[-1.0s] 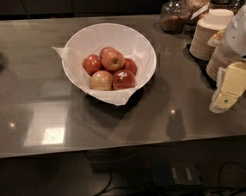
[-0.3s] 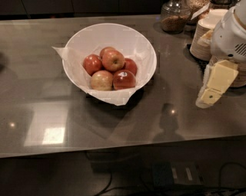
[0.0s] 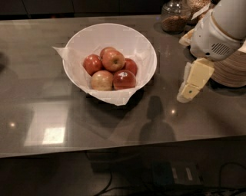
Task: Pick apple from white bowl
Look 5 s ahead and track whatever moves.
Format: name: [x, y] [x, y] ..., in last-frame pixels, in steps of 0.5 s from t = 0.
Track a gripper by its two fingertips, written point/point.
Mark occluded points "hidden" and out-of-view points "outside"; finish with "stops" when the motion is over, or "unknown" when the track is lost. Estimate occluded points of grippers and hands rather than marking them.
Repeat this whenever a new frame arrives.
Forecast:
robot gripper: [181, 100]/[180, 42] [160, 91]/[159, 35] [150, 86]/[148, 30] [144, 83]/[142, 29] [130, 74]/[130, 30] [124, 69]/[125, 31] [120, 66]/[120, 35] [116, 64]/[116, 40] [111, 66]/[111, 46] [109, 68]/[108, 47] [107, 69]/[107, 47]

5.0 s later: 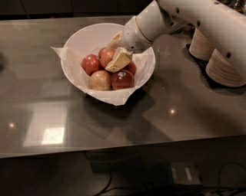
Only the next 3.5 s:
red-yellow apple: [111, 60] [111, 60] [111, 60] [110, 59] [110, 59] [114, 53] [118, 48] [121, 44]
robot gripper: [107, 69]/[107, 47] [106, 71]/[105, 48] [106, 73]/[104, 49] [105, 71]/[103, 49] [104, 69]/[103, 49] [109, 63]/[107, 42] [115, 56]/[112, 36] [118, 51]/[115, 31]

